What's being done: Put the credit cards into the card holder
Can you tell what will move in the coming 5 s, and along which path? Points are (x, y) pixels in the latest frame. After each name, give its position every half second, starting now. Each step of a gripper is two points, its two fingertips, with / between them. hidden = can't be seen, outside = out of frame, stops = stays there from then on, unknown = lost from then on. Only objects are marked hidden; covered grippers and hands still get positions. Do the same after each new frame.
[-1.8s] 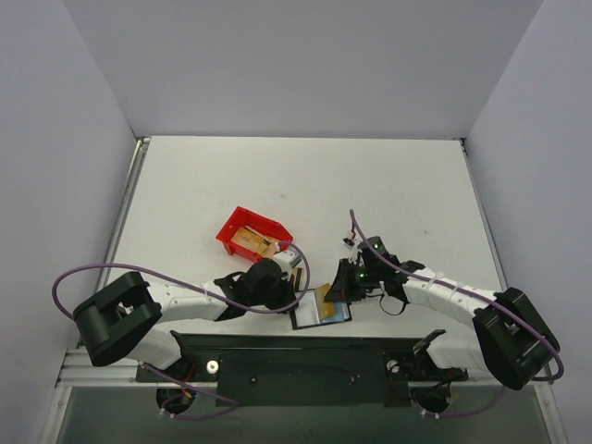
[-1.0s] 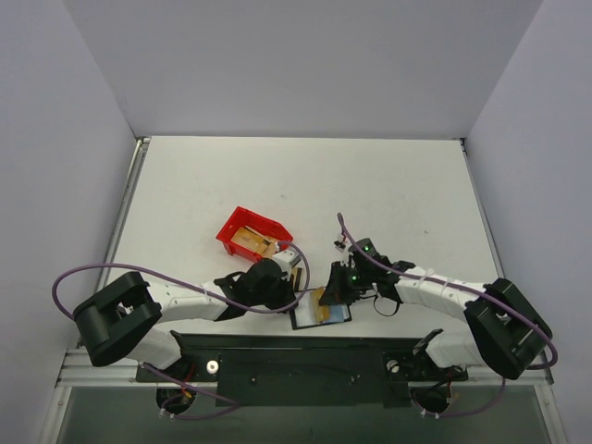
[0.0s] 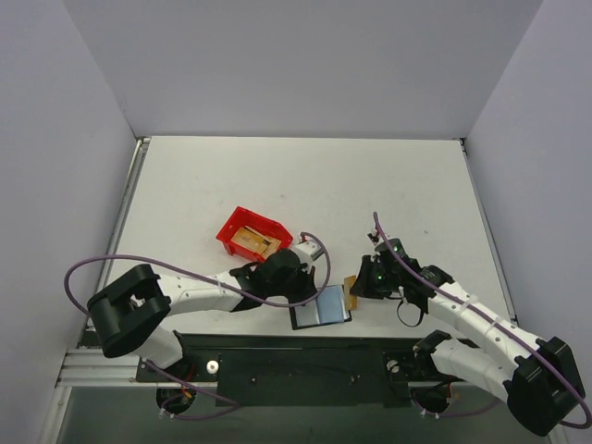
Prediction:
gold credit card: (351, 292) (352, 295) (351, 297) (346, 297) (341, 297) (336, 297) (334, 299) (331, 301) (327, 303) (319, 303) (313, 303)
open black card holder with clear sleeves: (321, 307) (321, 307) (321, 307) (319, 308) (316, 308) (314, 309) (314, 309) (314, 309) (313, 309) (306, 312) (305, 312)
robot's left gripper: (318, 295)/(318, 295) (335, 298)/(335, 298) (333, 304)/(333, 304) (323, 306)/(323, 306) (319, 305)/(319, 305) (317, 305)/(317, 305) (317, 305)/(317, 305) (317, 305)/(317, 305) (315, 297)/(315, 297) (307, 293)/(307, 293) (297, 287)/(297, 287)
robot's right gripper: (351, 291)/(351, 291) (353, 294)/(353, 294) (350, 295)/(350, 295) (349, 295)/(349, 295) (341, 290)/(341, 290) (335, 296)/(335, 296) (337, 299)/(337, 299) (332, 300)/(332, 300) (326, 300)/(326, 300) (318, 301)/(318, 301) (313, 300)/(313, 300)

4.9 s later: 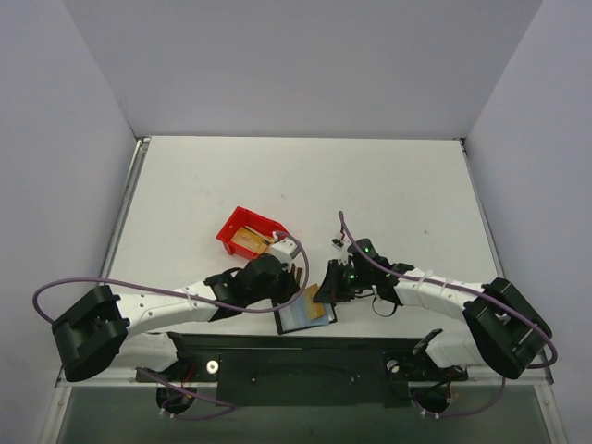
gold credit card: (314, 302) (306, 303) (299, 303) (304, 303) (310, 303) (306, 307) stops
robot's left gripper: (298, 287)/(298, 287) (293, 283)/(293, 283) (291, 283)/(291, 283) (282, 299)/(282, 299) (280, 302)/(280, 302) (279, 303)/(279, 303) (273, 301)/(273, 301) (266, 318)/(267, 318) (272, 318)/(272, 318) stops
robot's right gripper: (313, 300)/(313, 300) (305, 302)/(305, 302) (298, 301)/(298, 301) (303, 300)/(303, 300) (310, 302)/(310, 302) (306, 305)/(306, 305) stops

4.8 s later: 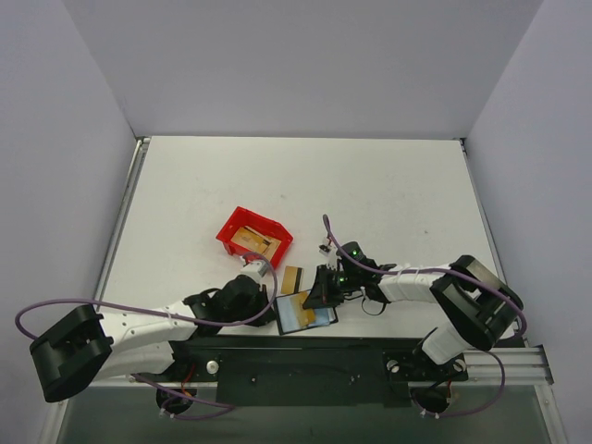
gold credit card: (303, 309) (300, 310) (296, 311) (300, 312) (316, 311) (325, 307) stops
open black card holder with clear sleeves: (306, 311) (307, 310) (307, 310) (312, 310) (323, 309) (332, 305) (333, 305) (331, 306) (331, 306) (336, 306) (336, 307)
robot's left gripper: (275, 316)/(275, 316) (276, 315)/(277, 315) (276, 315)/(277, 315) (278, 314)/(278, 314) (278, 314)/(279, 314) (280, 314)/(280, 314) (282, 313)/(282, 313) (286, 311)/(286, 311) (292, 311)/(292, 311) (295, 311)/(295, 311) (300, 310)/(300, 310)
robot's right gripper: (303, 307)/(303, 307) (300, 308)/(300, 308) (293, 311)/(293, 311) (297, 311)/(303, 310) (307, 310)/(318, 307) (316, 304)/(327, 301) (320, 302)/(330, 299) (325, 300)/(329, 299) (322, 304)/(326, 303) stops

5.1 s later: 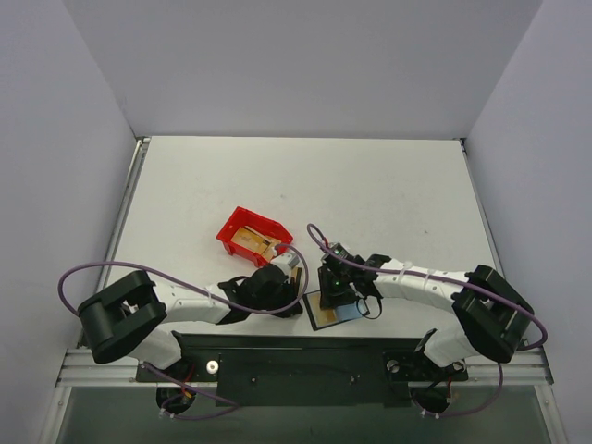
gold credit card: (322, 309) (321, 310) (333, 306) (333, 306) (333, 306) (334, 306) (335, 306) stops
open black card holder with clear sleeves: (336, 307) (335, 307) (346, 303) (346, 302) (346, 302) (347, 302) (349, 302) stops
robot's left gripper: (301, 310)/(302, 310) (302, 310)/(302, 310) (304, 309)/(304, 309) (304, 309)/(304, 309) (305, 309)/(305, 309) (309, 307)/(310, 307) (314, 307)/(315, 307) (320, 307)/(321, 307) stops
robot's right gripper: (322, 306)/(328, 305) (321, 305)/(327, 305) (338, 299)/(344, 298) (335, 293)/(341, 292) (331, 301)/(337, 300) (336, 301)/(342, 300) (336, 301)/(343, 301) (336, 301)/(341, 301) (334, 301)/(340, 301) stops

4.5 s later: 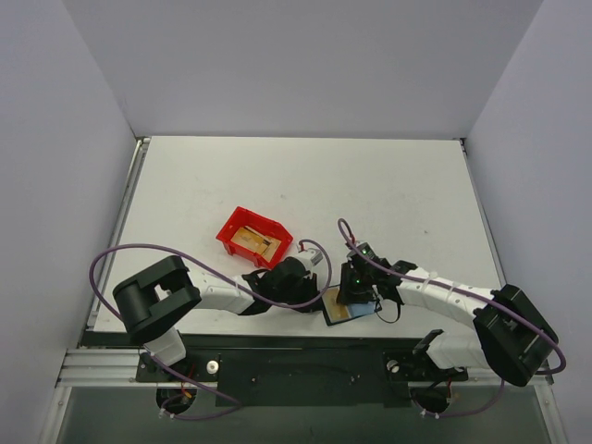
gold credit card with black stripe: hidden hidden hidden (292, 280) (292, 280) (291, 284) (288, 290) (285, 304) (282, 317) (280, 325) (281, 325)
robot's left gripper: (322, 307)/(323, 307) (324, 307)/(324, 307) (312, 300)/(312, 300) (274, 279)/(276, 280) (267, 281)/(269, 282) (264, 283)/(266, 283) (264, 287)/(265, 287) (267, 292)/(268, 292) (273, 304)/(273, 304) (269, 312)/(270, 312) (268, 312)/(269, 312)
robot's right gripper: (337, 301)/(339, 301) (335, 301)/(337, 301) (339, 290)/(345, 290) (318, 273)/(324, 273) (297, 261)/(302, 260) (292, 264)/(296, 263) (285, 274)/(288, 273) (284, 287)/(287, 286) (283, 301)/(286, 300) (285, 308)/(288, 307) (298, 317)/(304, 317)

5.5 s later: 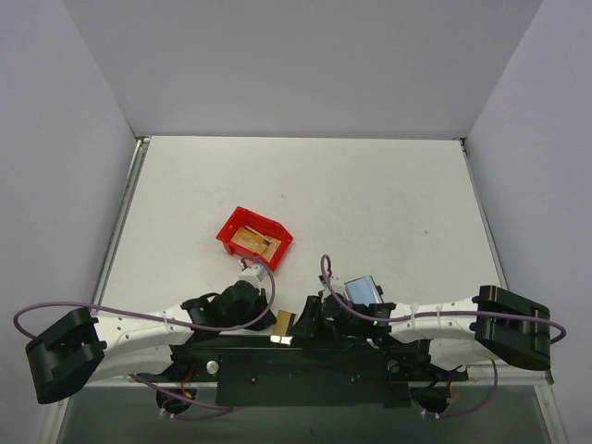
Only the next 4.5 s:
gold credit card with black stripe: (283, 327) (285, 328) (285, 328) (285, 328) (289, 317) (315, 283) (316, 271) (308, 273) (303, 268) (302, 263)
robot's left gripper: (274, 320)/(275, 320) (273, 324)/(274, 324) (274, 324)/(274, 324) (274, 323)/(275, 324) (270, 318)/(271, 318) (261, 277)/(268, 277) (262, 260)/(274, 260) (268, 250)/(283, 252) (268, 249)/(287, 251) (275, 251)/(290, 254)
robot's right gripper: (291, 333)/(299, 334) (292, 334)/(299, 335) (289, 338)/(296, 340) (287, 341)/(292, 342) (289, 332)/(289, 332) (319, 298)/(319, 298) (318, 285)/(318, 285) (311, 286)/(311, 286) (307, 282)/(307, 282) (305, 276)/(305, 276)

